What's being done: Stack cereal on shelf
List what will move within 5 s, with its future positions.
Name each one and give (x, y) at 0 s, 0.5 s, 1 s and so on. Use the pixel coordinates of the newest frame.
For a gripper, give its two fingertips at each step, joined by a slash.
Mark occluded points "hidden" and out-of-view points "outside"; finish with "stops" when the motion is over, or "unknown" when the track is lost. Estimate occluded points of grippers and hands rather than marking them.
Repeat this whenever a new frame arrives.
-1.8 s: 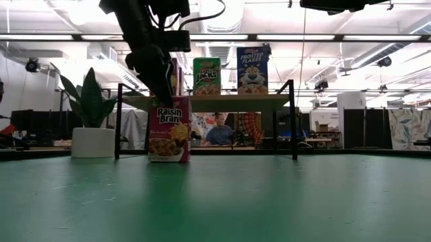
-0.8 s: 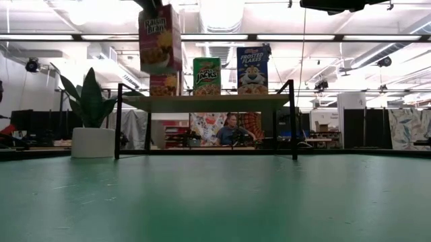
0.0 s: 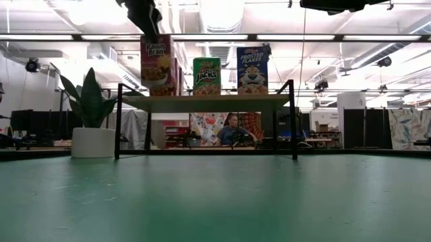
purple Raisin Bran cereal box: (158, 62) (162, 65) (161, 69) (159, 72) stops
robot's left gripper: (160, 44)/(157, 42) (165, 50)/(162, 48) (163, 56)/(161, 54) (162, 57)/(159, 57) (162, 57)/(159, 57) (163, 58)/(159, 57) (161, 57)/(157, 56) (159, 47)/(156, 45) (140, 33)/(143, 23) outside outside

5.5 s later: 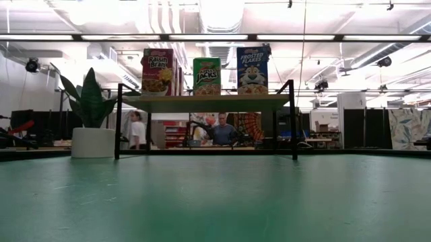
green Apple Jacks cereal box: hidden hidden hidden hidden hidden (93, 24) (181, 23) (194, 50) (202, 68) stops
robot's left gripper: outside outside outside outside outside outside (177, 2)/outside (201, 24)/(198, 20) (207, 51)/(204, 50) stops

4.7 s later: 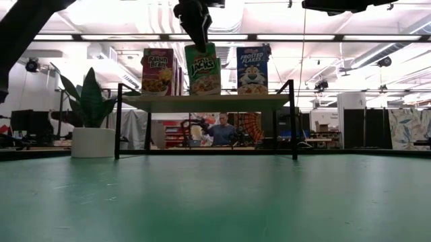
robot's left gripper: (207, 51)/(204, 51) (207, 51)/(205, 51) (208, 51)/(206, 51) (207, 49)/(204, 49) (204, 19)/(201, 15) outside outside (122, 17)/(109, 7) (112, 35)/(101, 25) (115, 46)/(111, 36) (116, 48)/(112, 39)
robot's right gripper: outside outside outside outside (300, 1)/(299, 2) outside outside (346, 8)/(344, 9) (344, 29)/(342, 30) stops

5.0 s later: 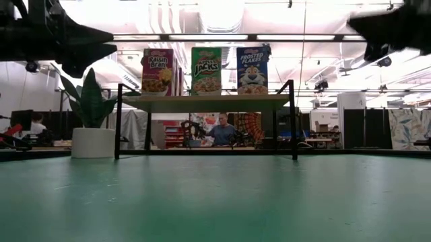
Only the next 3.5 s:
robot's right gripper: (343, 31)/(341, 33) outside (342, 7)/(342, 11) (337, 73)/(337, 75) (336, 76)/(337, 76) stops

